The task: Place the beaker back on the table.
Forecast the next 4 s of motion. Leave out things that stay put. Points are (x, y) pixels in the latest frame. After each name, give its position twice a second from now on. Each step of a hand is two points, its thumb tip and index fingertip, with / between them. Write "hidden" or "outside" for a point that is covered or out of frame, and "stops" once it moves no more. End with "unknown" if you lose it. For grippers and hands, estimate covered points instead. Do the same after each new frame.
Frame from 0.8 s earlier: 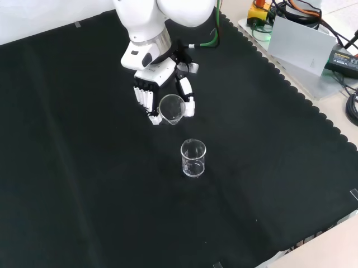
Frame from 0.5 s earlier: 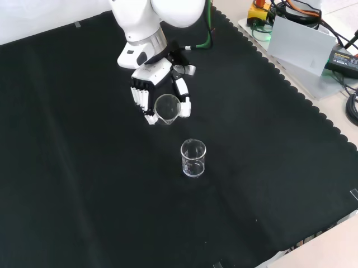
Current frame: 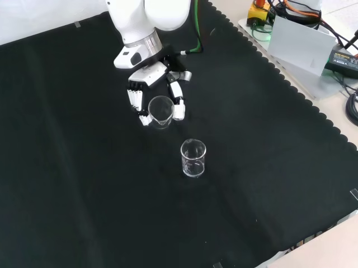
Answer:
clear glass beaker: (161, 112) (160, 119) (162, 125) (165, 129) (164, 131) (163, 133) (162, 135) (161, 137) (160, 139)
white robot hand: (178, 117)/(147, 123) (177, 124)/(145, 128) (179, 130)/(148, 135) (181, 133)/(151, 138) (180, 135)/(150, 141) (179, 137)/(149, 142) (178, 139)/(148, 144) (176, 138)/(146, 145) (175, 137)/(143, 145)

